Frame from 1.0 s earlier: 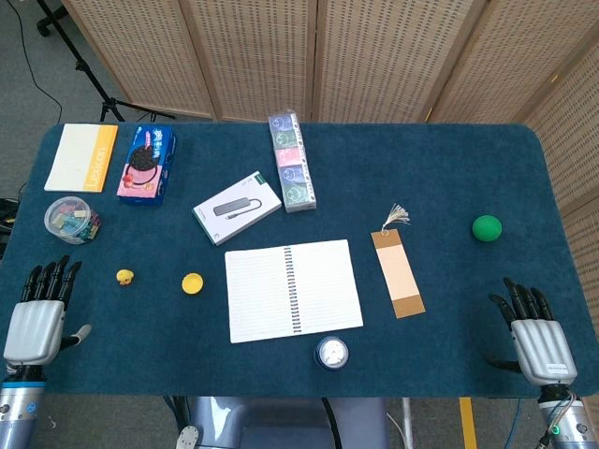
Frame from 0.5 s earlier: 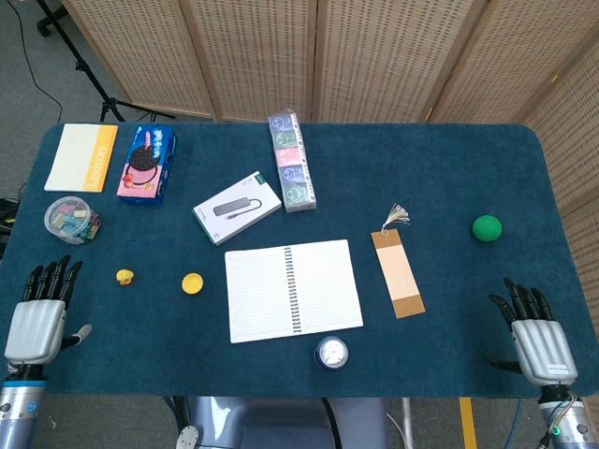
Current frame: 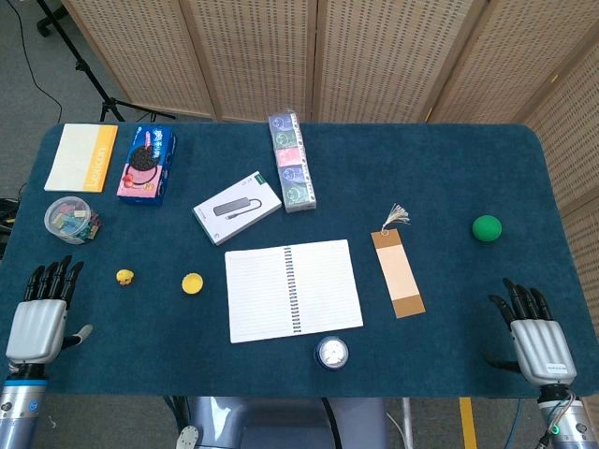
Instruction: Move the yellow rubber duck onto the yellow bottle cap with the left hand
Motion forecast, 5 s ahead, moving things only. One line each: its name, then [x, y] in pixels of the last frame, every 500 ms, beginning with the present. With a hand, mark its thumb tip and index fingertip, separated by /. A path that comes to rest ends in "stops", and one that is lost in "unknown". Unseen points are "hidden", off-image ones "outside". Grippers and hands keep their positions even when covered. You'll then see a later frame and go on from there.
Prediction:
yellow rubber duck: [124, 277] [124, 277] [124, 277] [124, 277] [124, 277] [124, 277] [124, 277] [125, 276] [128, 273] [144, 269] [174, 268]
left hand: [91, 326]/[82, 263] [88, 317]/[78, 255] [93, 294]/[89, 254] [111, 282]/[108, 253] [124, 286]/[122, 260] [123, 287]/[123, 263] [125, 285]/[124, 267] [125, 283]/[124, 269] [128, 281]/[127, 266] [143, 276]/[143, 261] [172, 275]/[172, 260]

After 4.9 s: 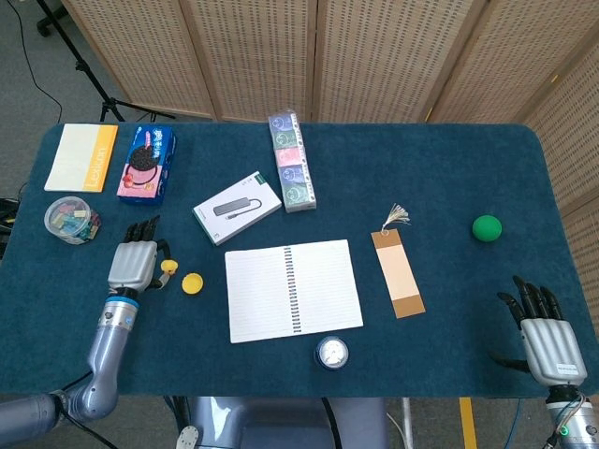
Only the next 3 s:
yellow rubber duck: [169, 267] [190, 272] [196, 276] [194, 280] stops
left hand: [168, 274]/[168, 259] [188, 280]/[189, 265] [194, 285]/[197, 269] [191, 289]/[194, 272] [187, 293]/[193, 259] [166, 290]/[170, 240] [114, 305]/[109, 251]

